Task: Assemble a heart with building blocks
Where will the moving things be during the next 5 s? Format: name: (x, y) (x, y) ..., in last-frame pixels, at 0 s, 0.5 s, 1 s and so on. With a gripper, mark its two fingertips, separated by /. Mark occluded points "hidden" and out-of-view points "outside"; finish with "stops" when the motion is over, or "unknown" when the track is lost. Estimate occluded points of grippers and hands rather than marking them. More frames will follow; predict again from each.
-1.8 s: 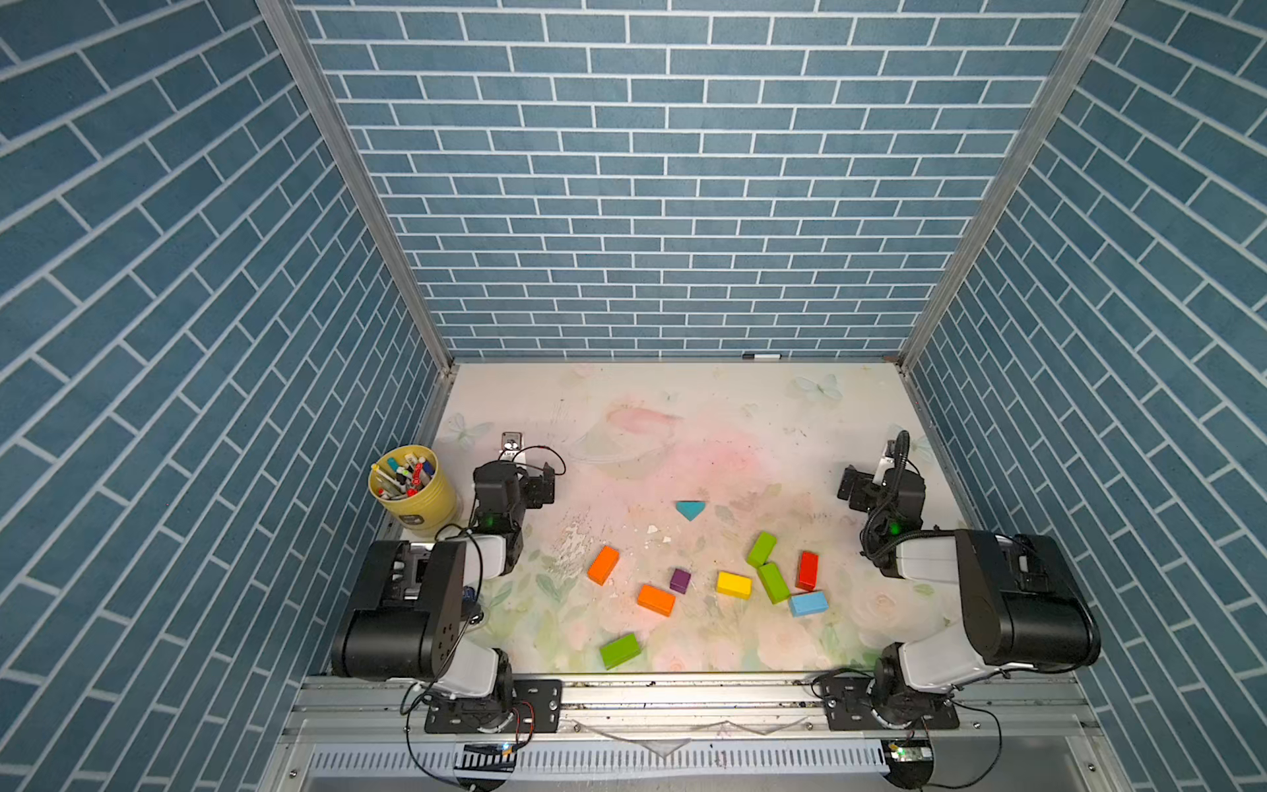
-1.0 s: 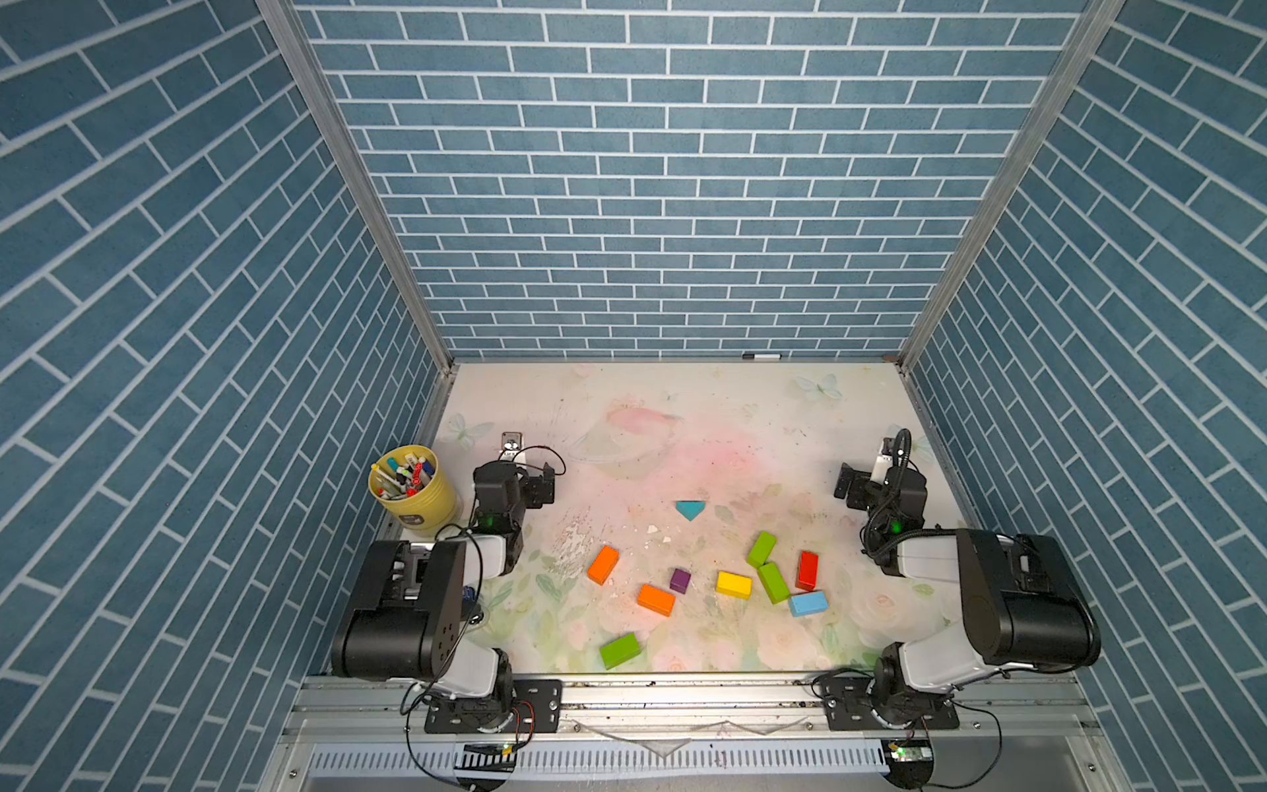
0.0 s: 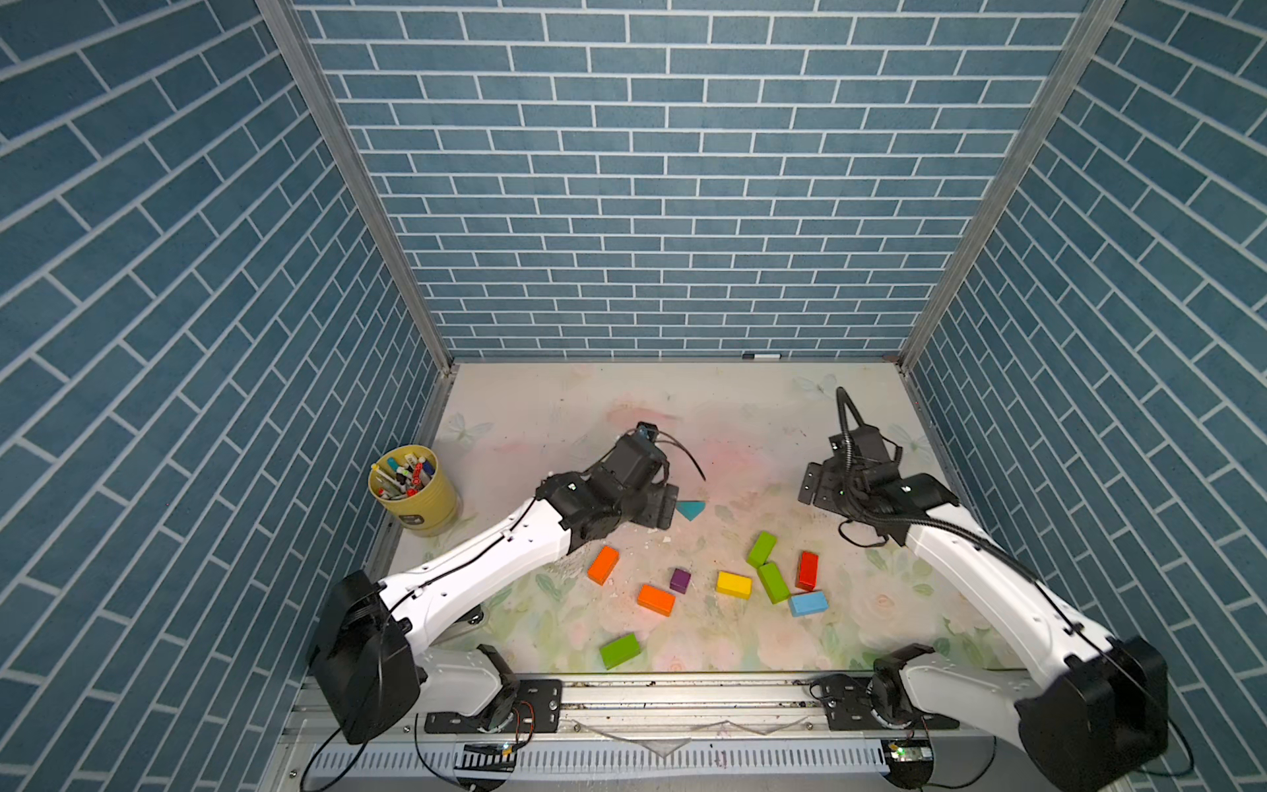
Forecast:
green rectangular block: (762, 546) (762, 546) (762, 546) (755, 540) (744, 530) (733, 519) (724, 516) (719, 515) hidden hidden hidden
robot's left gripper: (626, 483)/(670, 496) (579, 538)/(626, 544) (576, 546)/(623, 549) (567, 560)/(611, 562) (579, 551)/(620, 553) (587, 537)/(626, 539) stops
robot's right gripper: (807, 483)/(858, 500) (771, 525)/(804, 532) (750, 542)/(781, 546) (750, 540)/(763, 541) (727, 511)/(748, 514) (716, 515)/(740, 520) (707, 511)/(728, 516) (701, 514)/(721, 518) stops

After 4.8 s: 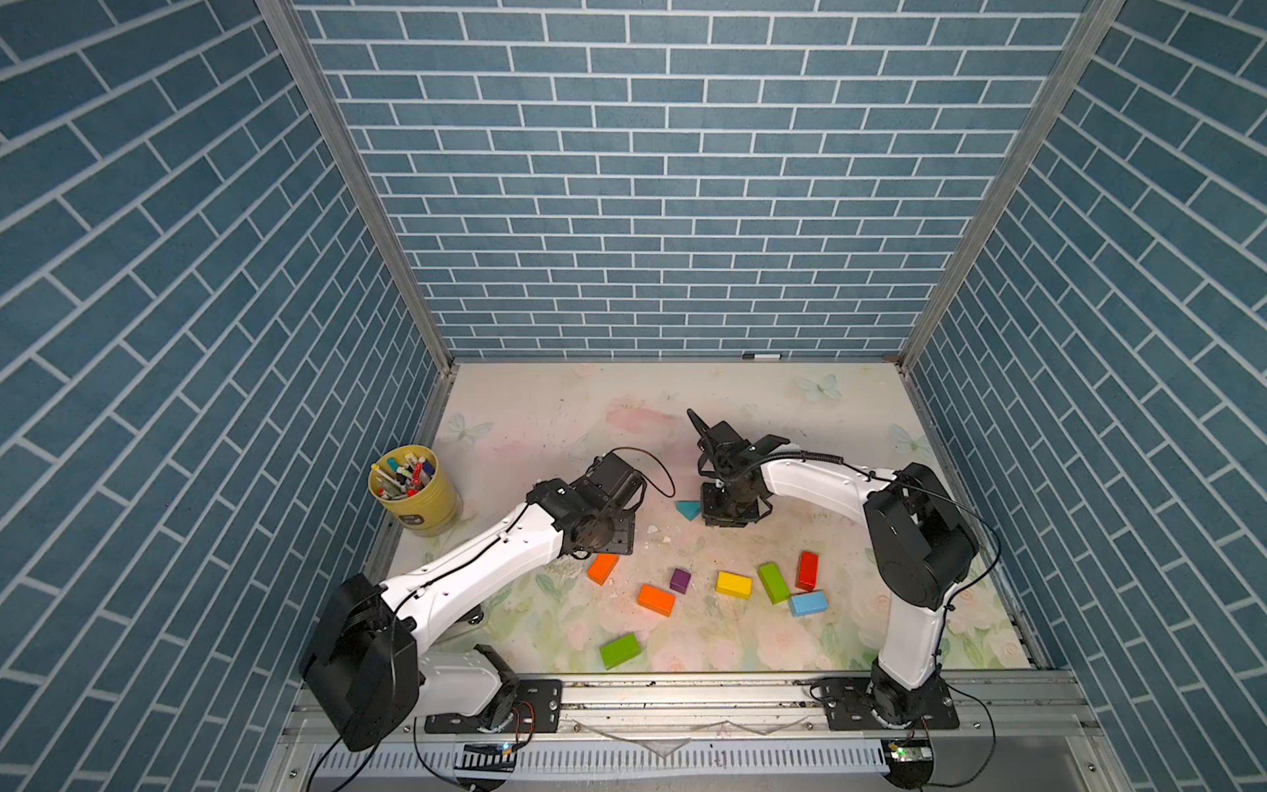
orange rectangular block: (602, 564) (602, 564) (602, 564) (602, 564) (650, 533) (670, 527) (674, 529) hidden hidden hidden hidden
robot's left gripper: (590, 534)/(626, 536) (590, 535)/(625, 537) (579, 547)/(622, 551) (585, 569)/(615, 574) (642, 526)/(660, 526) (639, 537)/(667, 533) (657, 521)/(692, 530) (656, 526)/(678, 537) (650, 542)/(659, 546) (643, 532)/(672, 543) (639, 532)/(663, 541)
robot's right gripper: (706, 523)/(718, 524) (703, 520)/(715, 521) (702, 519)/(726, 521) (728, 521)/(744, 522) (742, 521)/(753, 522) (747, 527)/(761, 528) (750, 527)/(766, 529) stops

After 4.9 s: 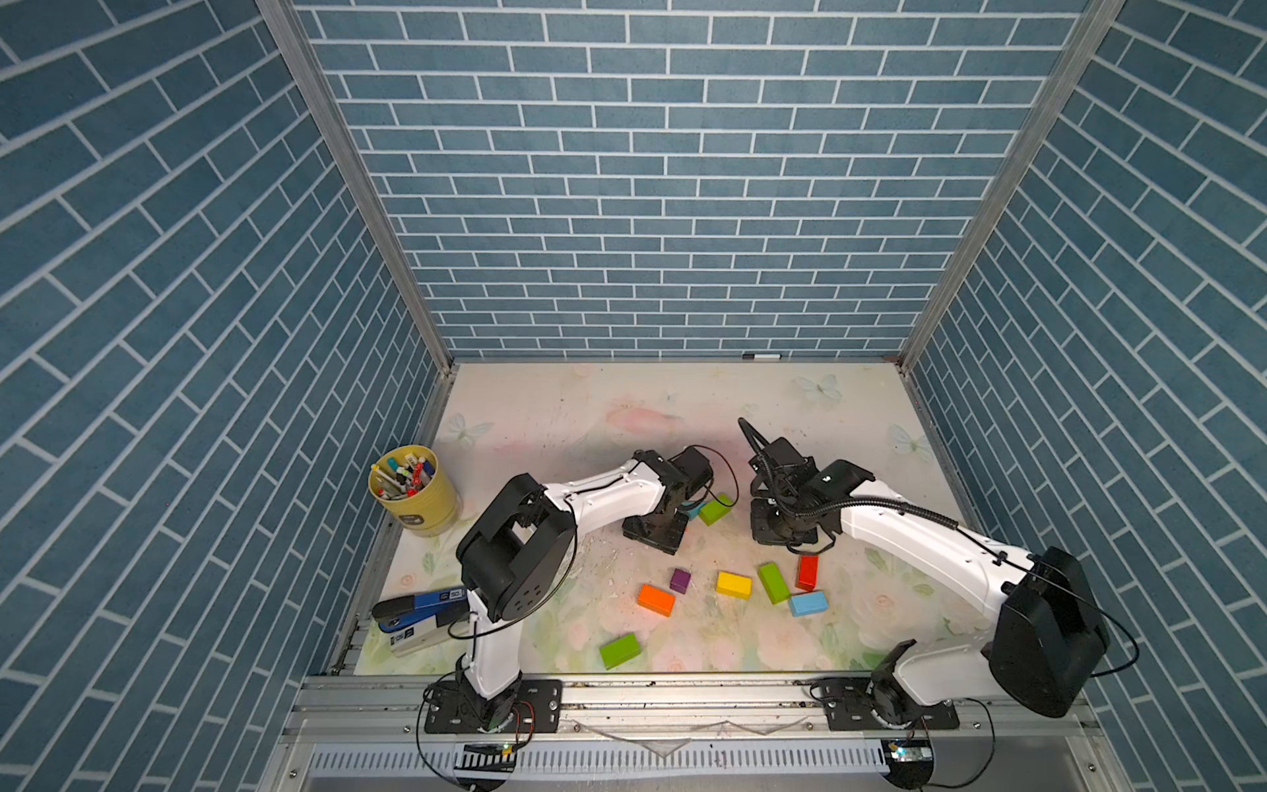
robot's left gripper: (641, 537)/(666, 546) (628, 519)/(655, 525) (647, 540)/(676, 546) (656, 533)/(679, 538) (657, 523)/(677, 527) (659, 523)/(682, 528) (661, 525)/(686, 528) (661, 522)/(685, 525) (663, 519)/(687, 522) (663, 513)/(689, 515) (648, 508)/(679, 511)

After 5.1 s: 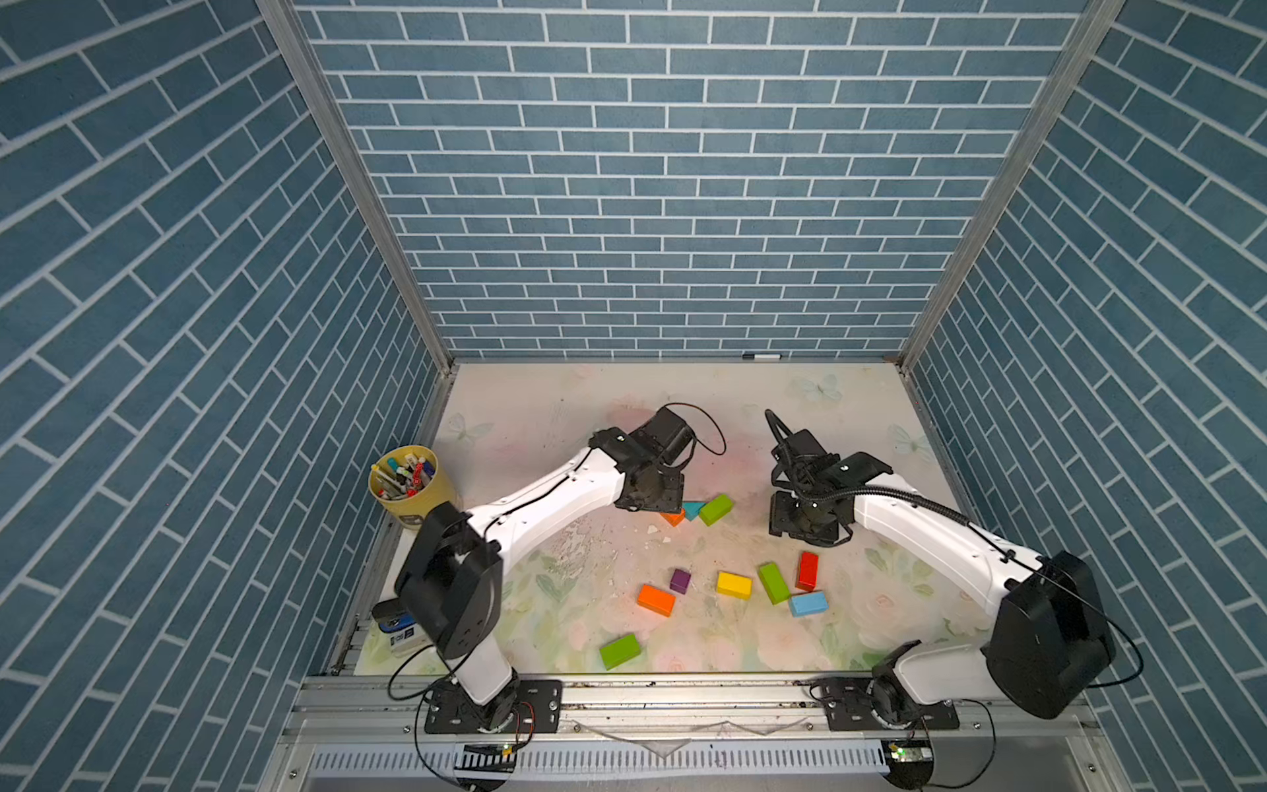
green rectangular block: (774, 580) (768, 564) (762, 548) (758, 539) hidden (755, 527) (749, 527) (738, 532) hidden hidden hidden
robot's left gripper: (640, 498)/(673, 501) (605, 531)/(640, 532) (607, 528)/(641, 528) (603, 529)/(638, 528) (603, 526)/(637, 525) stops
robot's right gripper: (771, 528)/(801, 533) (762, 570)/(790, 572) (761, 555)/(775, 555) (751, 545)/(775, 543) (764, 553)/(784, 551) (749, 535)/(768, 534) (741, 526)/(755, 523) (731, 531)/(744, 527) (734, 544)/(757, 540) stops

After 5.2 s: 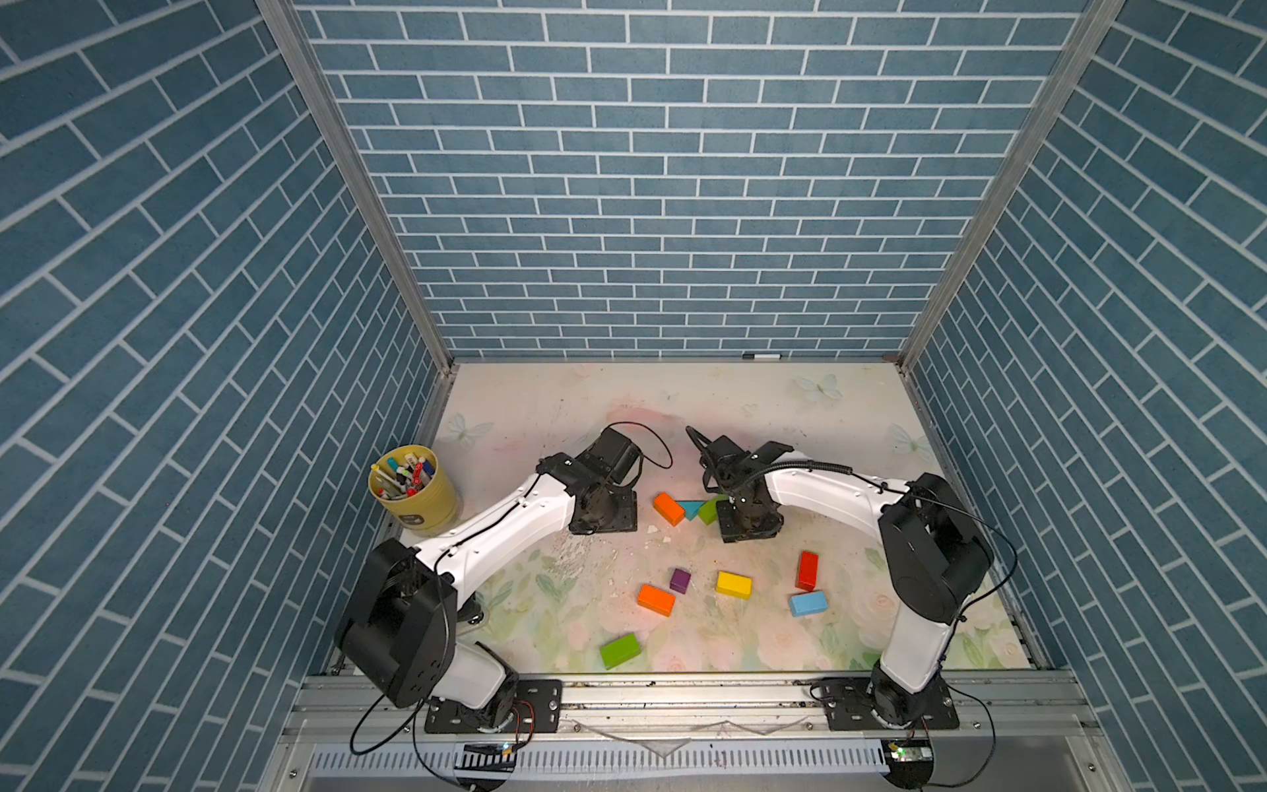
robot's left gripper: (597, 521)/(630, 519) (597, 522)/(630, 520) (625, 570)/(660, 580) (628, 618)/(668, 625) (642, 592)/(681, 596) (640, 583)/(678, 589) (646, 576)/(681, 584) (624, 599)/(656, 610) (628, 606)/(666, 616) (642, 594)/(680, 602) (637, 596)/(673, 605)
robot's right gripper: (729, 538)/(753, 535) (733, 535)/(757, 532) (737, 521)/(765, 519) (754, 519)/(784, 519) (765, 530)/(796, 531) (763, 533)/(793, 534) (765, 536)/(794, 537) stops

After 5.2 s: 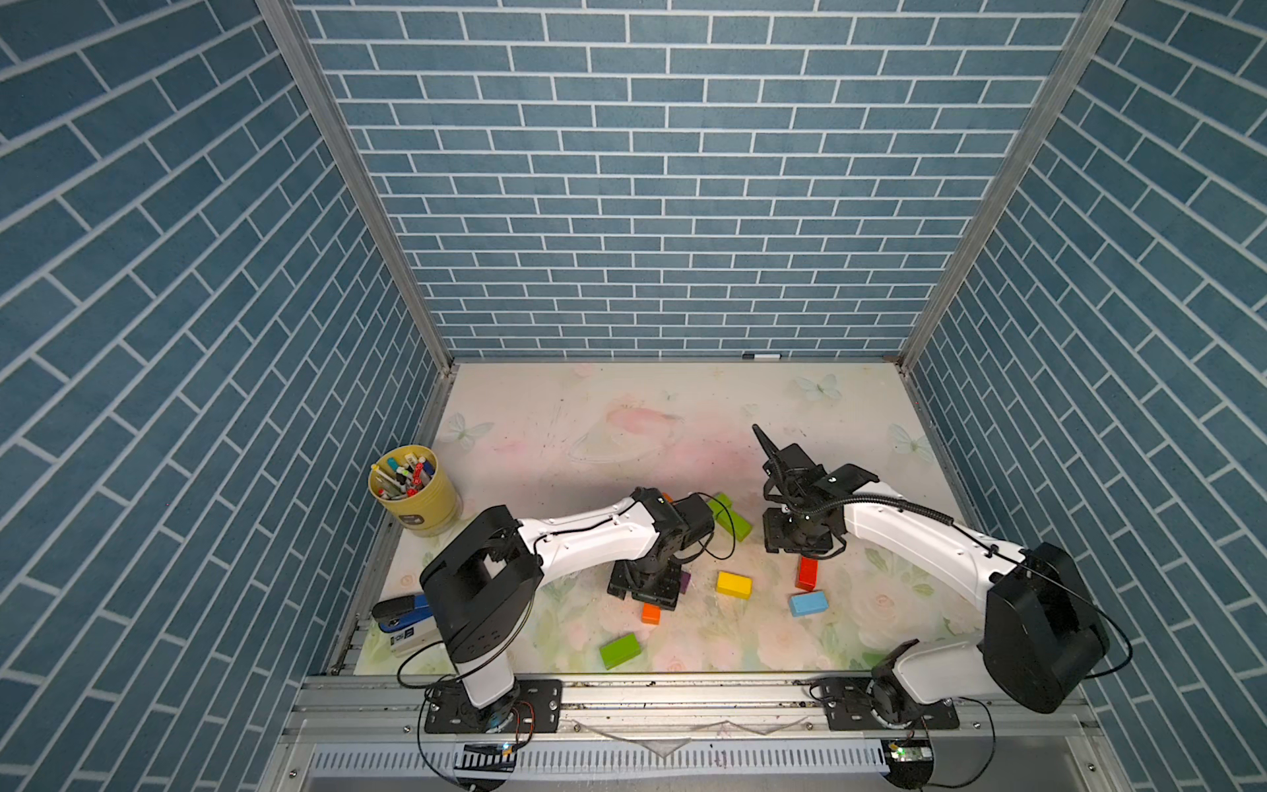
orange rectangular block: (651, 606) (642, 596) (650, 555) (652, 532) (650, 529) (649, 529) hidden hidden (649, 529) stops
robot's left gripper: (626, 597)/(661, 607) (635, 598)/(649, 603) (640, 541)/(661, 547) (643, 535)/(657, 541) (642, 527)/(658, 535) (631, 532)/(653, 543) (626, 551)/(662, 550) (638, 549)/(673, 541) (641, 542)/(675, 533) stops

